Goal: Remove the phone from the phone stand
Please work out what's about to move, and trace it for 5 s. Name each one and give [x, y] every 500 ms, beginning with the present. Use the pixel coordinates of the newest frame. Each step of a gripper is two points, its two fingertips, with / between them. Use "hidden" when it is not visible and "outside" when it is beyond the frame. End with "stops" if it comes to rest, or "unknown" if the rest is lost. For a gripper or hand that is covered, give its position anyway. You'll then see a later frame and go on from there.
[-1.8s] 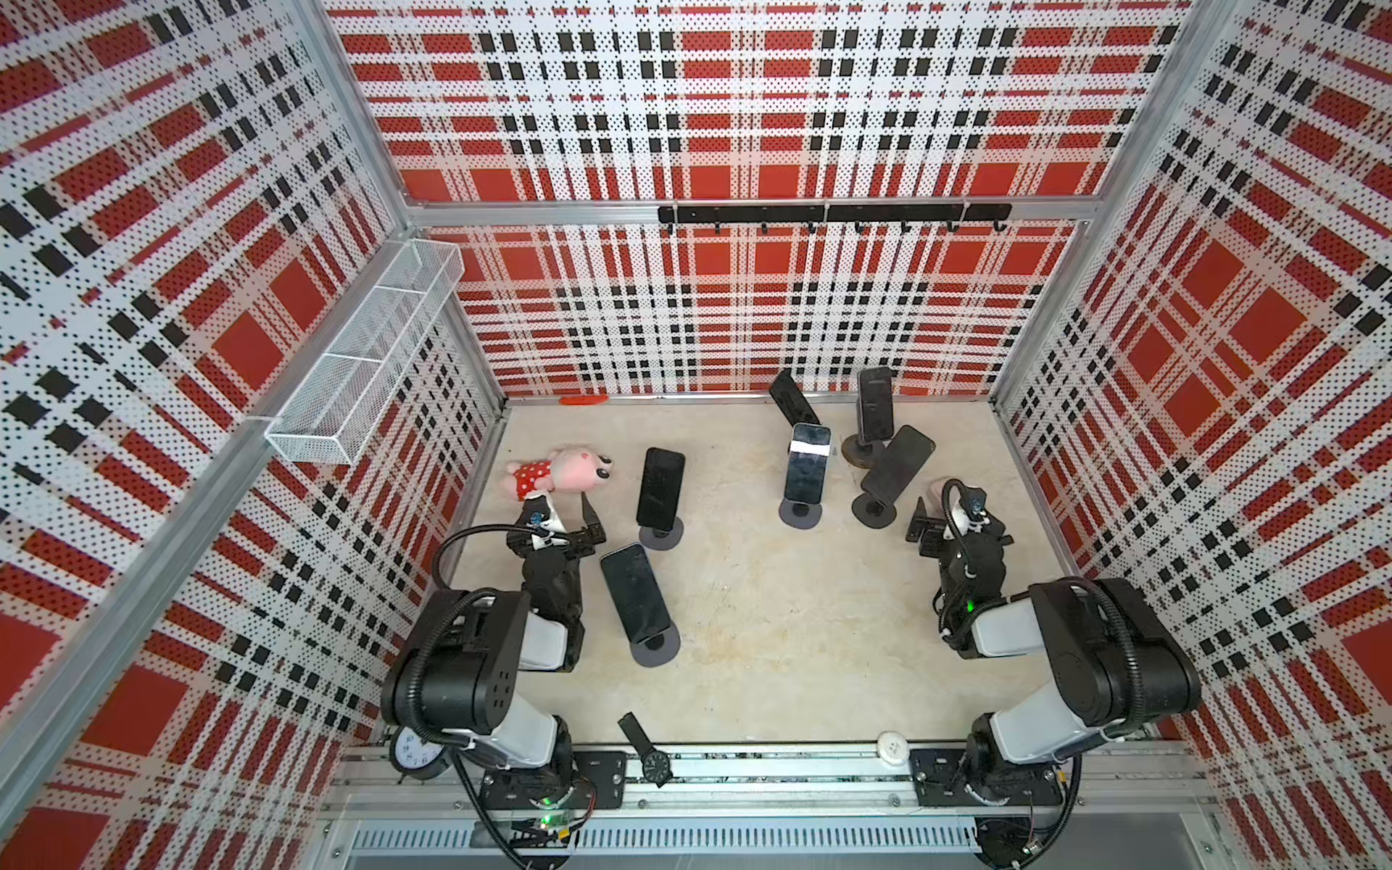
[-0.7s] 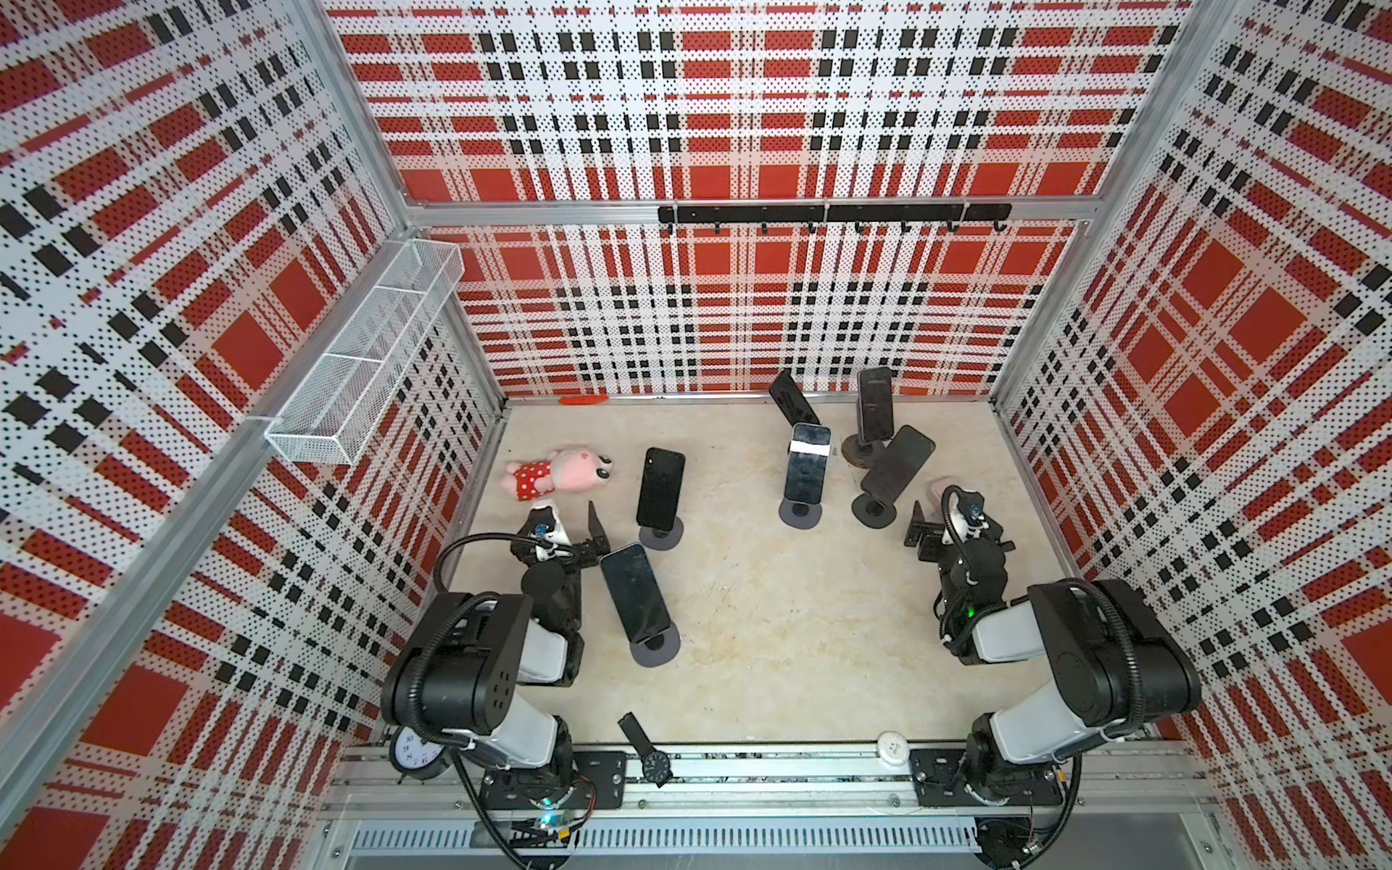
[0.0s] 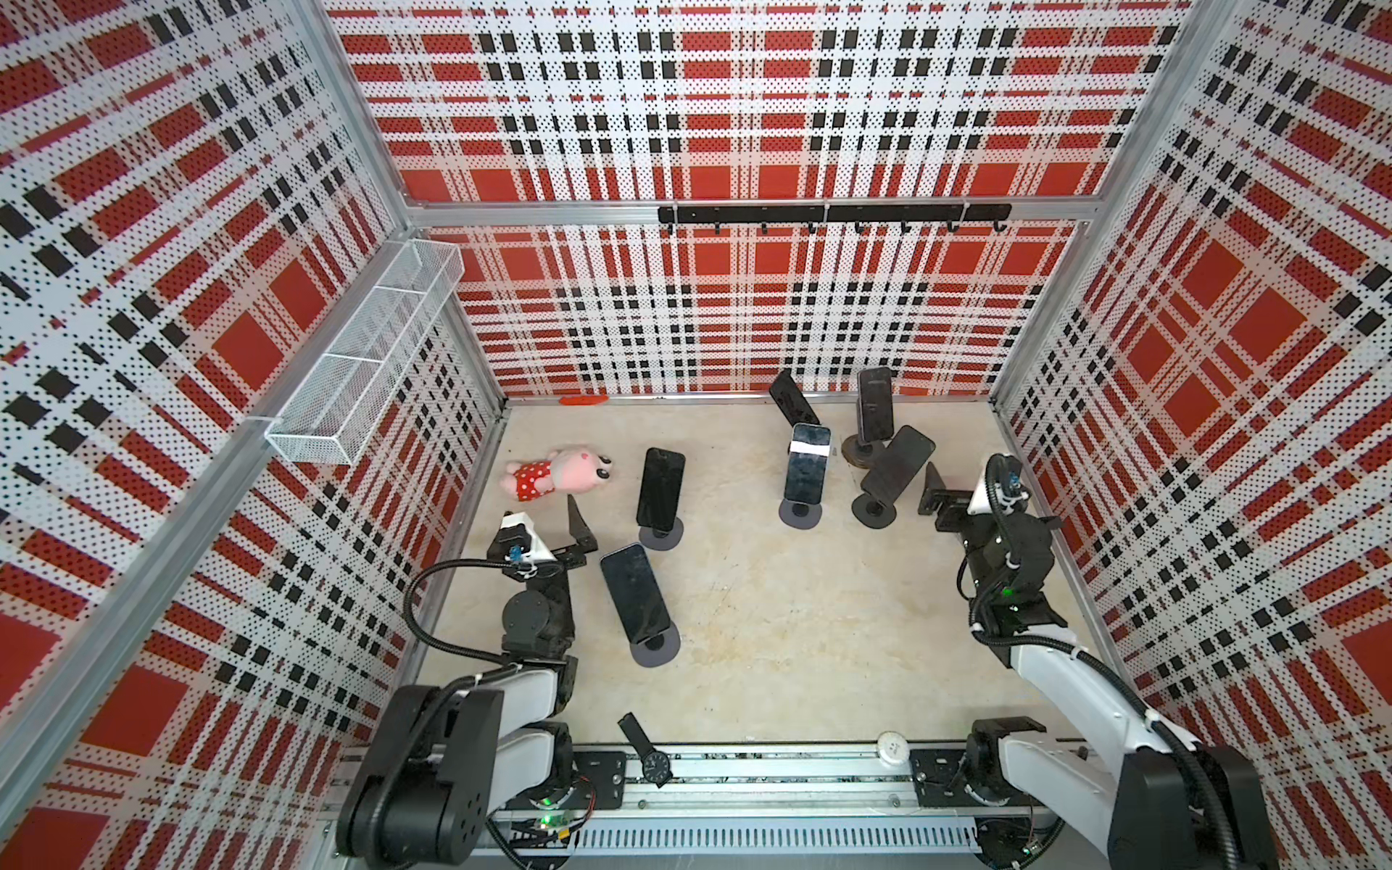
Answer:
robot's left gripper: [511, 513]/[571, 498] [496, 522]/[550, 494] [499, 539]/[551, 509] [508, 538]/[561, 512] [511, 532]/[564, 507] stops
robot's right gripper: [929, 466]/[990, 469] [918, 437]/[970, 454] [886, 395]/[939, 401] [869, 380]/[915, 381] [867, 365]/[913, 362] [855, 375]/[897, 374] stops

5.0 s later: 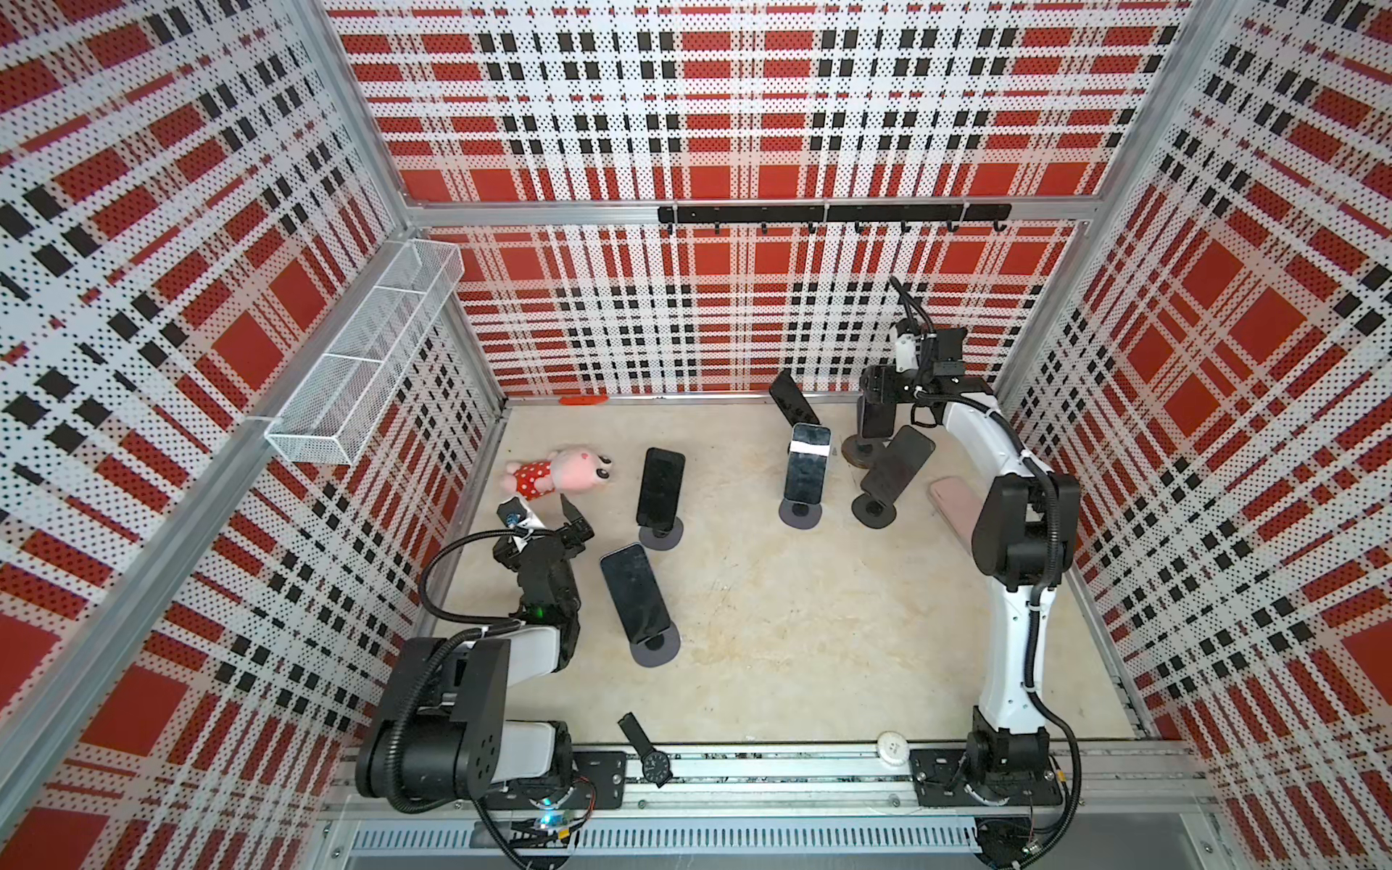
black phone with reddish edge: [879, 400] [871, 386] [828, 383] [769, 411] [757, 453] [766, 497] [777, 540] [774, 598] [779, 644] [792, 679] [798, 693]
robot's left gripper: [512, 524]/[563, 498] [512, 524]/[563, 497] [513, 523]/[564, 497] [508, 535]/[560, 506] [481, 538]/[531, 501] [467, 466]/[518, 425] [595, 429]/[662, 420] [570, 431]/[635, 421] [577, 435]/[641, 424] stops
robot's right gripper: [864, 379]/[896, 378] [865, 358]/[898, 358] [809, 361]/[841, 354] [746, 391]/[776, 378] [730, 435]/[760, 417] [739, 488]/[770, 472] [750, 522]/[783, 505] [737, 592]/[769, 568] [749, 636]/[779, 609] [754, 676]/[781, 646] [765, 694]/[791, 661]

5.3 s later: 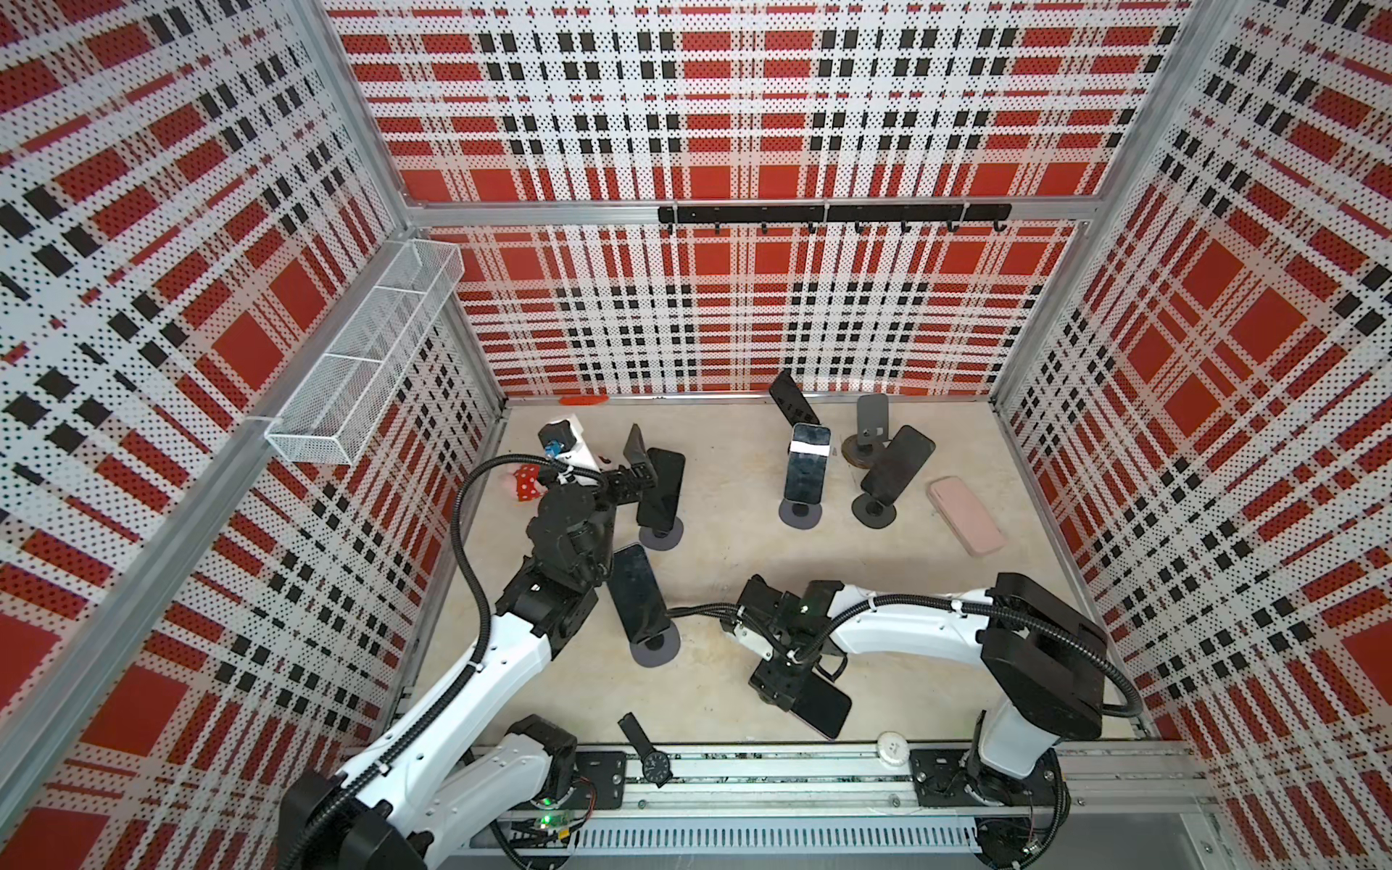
robot's left gripper: [574, 441]/[636, 428] [573, 439]/[635, 427] [570, 438]/[632, 425] [568, 436]/[630, 424] [563, 436]/[625, 425] [556, 438]/[616, 425] [533, 448]/[586, 428] [550, 459]/[600, 439] [602, 451]/[656, 439] [609, 453]/[664, 442] [615, 447]/[671, 440]
robot's right gripper: [766, 699]/[787, 661] [763, 710]/[777, 666] [763, 710]/[776, 666] [763, 710]/[776, 665] [761, 711]/[775, 665] [739, 693]/[757, 646] [740, 550]/[776, 519] [774, 441]/[825, 426] [780, 414]/[822, 395] [789, 392]/[820, 370] [798, 394]/[827, 374]

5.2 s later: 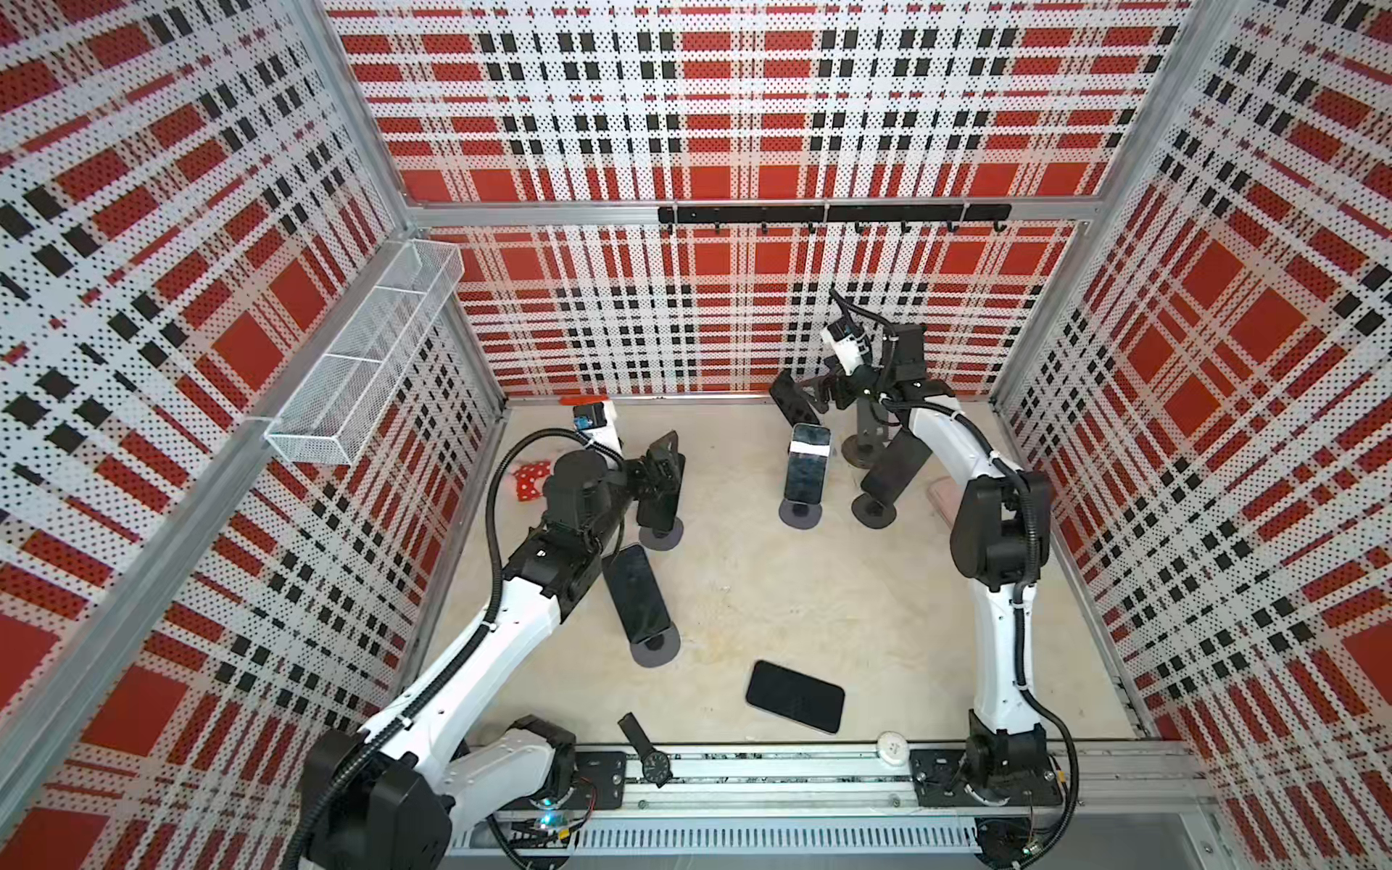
black phone: [794, 402] [794, 402] [794, 402] [794, 402] [794, 402] [794, 402] [796, 401] [803, 383] [806, 368] [811, 363] [755, 437]
robot's left gripper: [623, 442]/[677, 436] [627, 444]/[681, 439] [630, 447]/[683, 442] [630, 447]/[683, 442] [630, 447]/[683, 442] [630, 448]/[683, 443] [628, 449]/[681, 443] [616, 449]/[670, 442] [603, 453]/[658, 446] [598, 464]/[652, 455] [593, 469]/[647, 460]
robot's right gripper: [797, 385]/[826, 362] [784, 402]/[806, 374] [780, 406]/[798, 375] [774, 406]/[791, 374] [770, 410]/[786, 381] [771, 407]/[784, 383] [774, 407]/[788, 383] [782, 388]/[796, 365] [785, 368]/[798, 344] [791, 370]/[802, 341] [732, 442]/[745, 406]

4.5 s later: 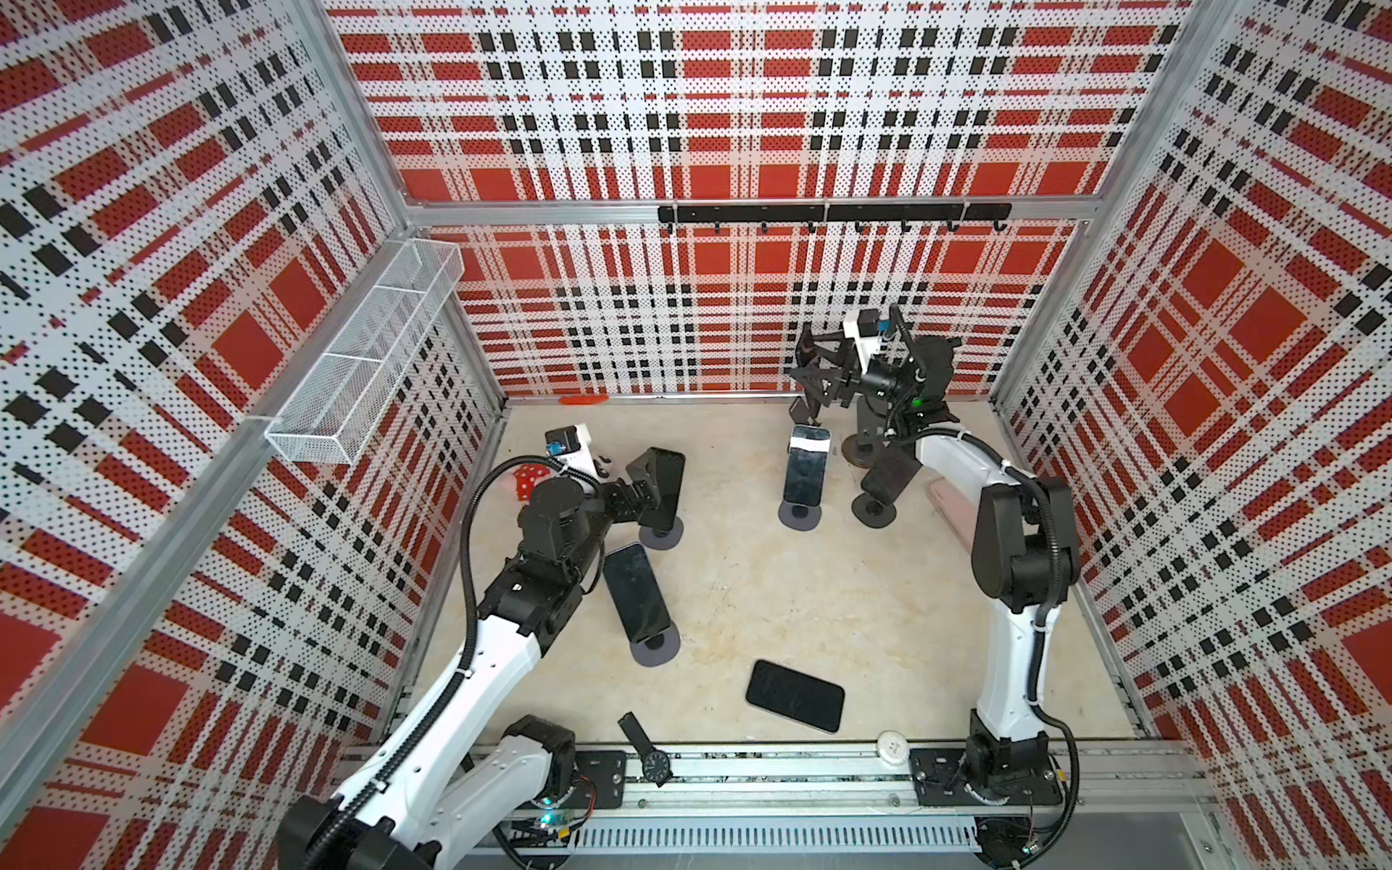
black phone: [811, 363] [755, 437] [770, 503] [784, 570] [800, 607] [808, 626] [811, 637] stops
robot's right gripper: [791, 370]/[802, 341] [732, 442]/[745, 406] [723, 529]/[737, 493] [753, 577]/[771, 541] [767, 616]/[784, 579] [782, 640]/[797, 603] [782, 650]/[795, 612] stops

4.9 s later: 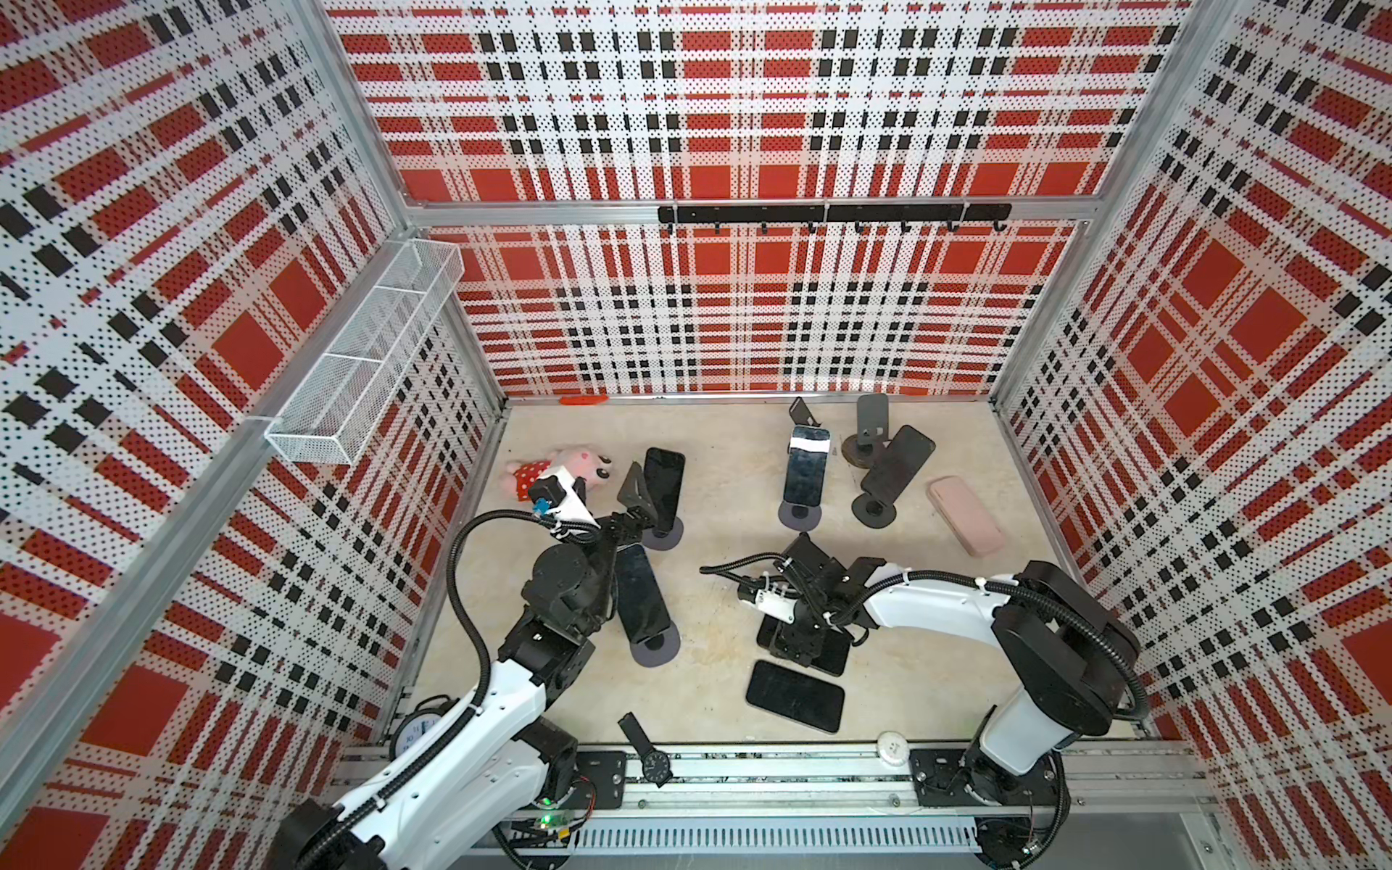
robot's left gripper: [582, 479]/[637, 465] [548, 483]/[605, 462] [524, 492]/[578, 462] [509, 497]/[559, 466] [561, 444]/[616, 423] [603, 426]/[662, 421] [581, 496]/[638, 473] [581, 548]/[640, 521] [598, 570]/[657, 550] [601, 580]/[649, 562] [604, 577]/[650, 562]
robot's right gripper: [775, 656]/[786, 615] [775, 661]/[788, 617] [756, 616]/[775, 567] [742, 548]/[786, 500] [785, 511]/[844, 486] [801, 534]/[858, 516] stops

